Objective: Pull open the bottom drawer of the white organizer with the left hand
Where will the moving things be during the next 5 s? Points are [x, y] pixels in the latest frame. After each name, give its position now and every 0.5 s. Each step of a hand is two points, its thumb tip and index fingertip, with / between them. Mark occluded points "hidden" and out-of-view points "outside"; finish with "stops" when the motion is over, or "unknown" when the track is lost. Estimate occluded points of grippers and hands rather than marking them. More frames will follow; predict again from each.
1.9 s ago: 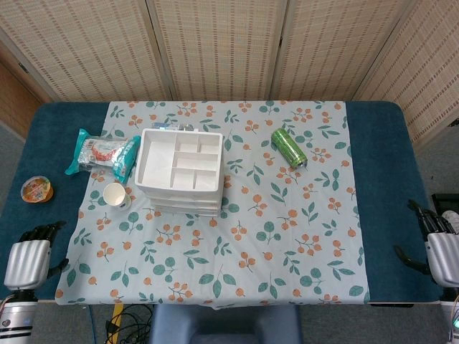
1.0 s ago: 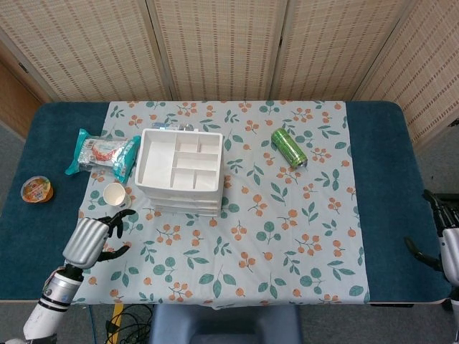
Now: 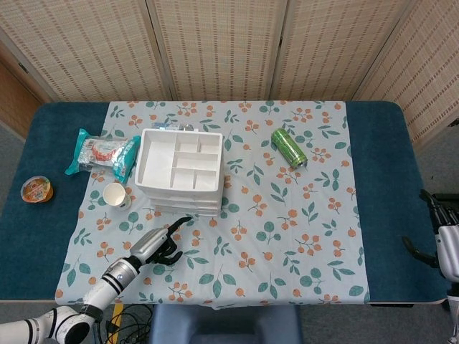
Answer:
clear plastic drawer: [186, 195] [186, 195] [186, 195] [187, 194] [189, 193] [189, 193] [188, 203] stops
left robot hand: [181, 252]/[191, 218] [181, 241]/[184, 207] [186, 239]/[188, 205] [193, 238]/[194, 205] [198, 237]/[197, 204] [196, 237]/[199, 209] [194, 248]/[199, 224] [185, 257]/[192, 224] [173, 262]/[186, 232] [166, 244]/[179, 211] [169, 245]/[184, 219]
right robot hand: [403, 237]/[421, 191] [405, 238]/[424, 192] [407, 239]/[426, 193] [409, 240]/[427, 193] [410, 240]/[429, 193] [410, 240]/[429, 193] [408, 240]/[426, 194] [405, 240]/[424, 194] [407, 241]/[425, 194] [410, 242]/[429, 196] [412, 243]/[431, 196]

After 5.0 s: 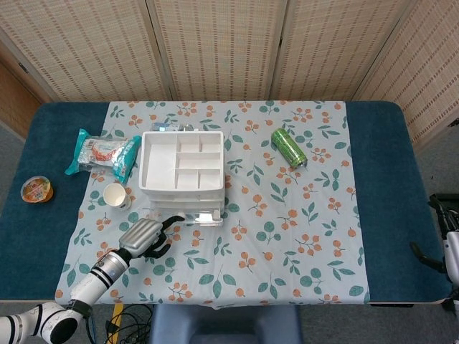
clear plastic drawer: [186, 204] [186, 214] [186, 221] stops
small white ball: [181, 215] [180, 226] [179, 233] [179, 234] [179, 234] [179, 234] [179, 234] hidden hidden hidden hidden
left robot hand: [169, 245]/[184, 219] [167, 253]/[183, 230] [165, 259]/[182, 237] [161, 248]/[180, 228] [163, 228]/[178, 217] [177, 225]/[191, 218] [179, 229]/[195, 224] [179, 233]/[197, 229] [179, 235]/[198, 232] stops
right robot hand: [412, 243]/[431, 196] [410, 243]/[429, 196] [410, 243]/[429, 196] [410, 242]/[428, 196] [413, 240]/[431, 192] [415, 237]/[434, 189] [414, 239]/[433, 192] [416, 240]/[436, 194] [418, 242]/[440, 196] [419, 241]/[442, 197] [420, 241]/[445, 198]

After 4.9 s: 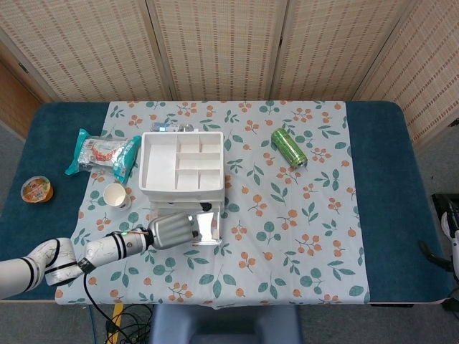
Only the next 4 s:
left robot hand: [180, 236]/[197, 234] [181, 236]/[197, 235] [182, 236]/[198, 234] [183, 236]/[198, 235] [184, 235]/[199, 234] [175, 226]/[190, 222] [156, 238]/[170, 232] [147, 257]/[161, 252] [154, 261]/[168, 257]

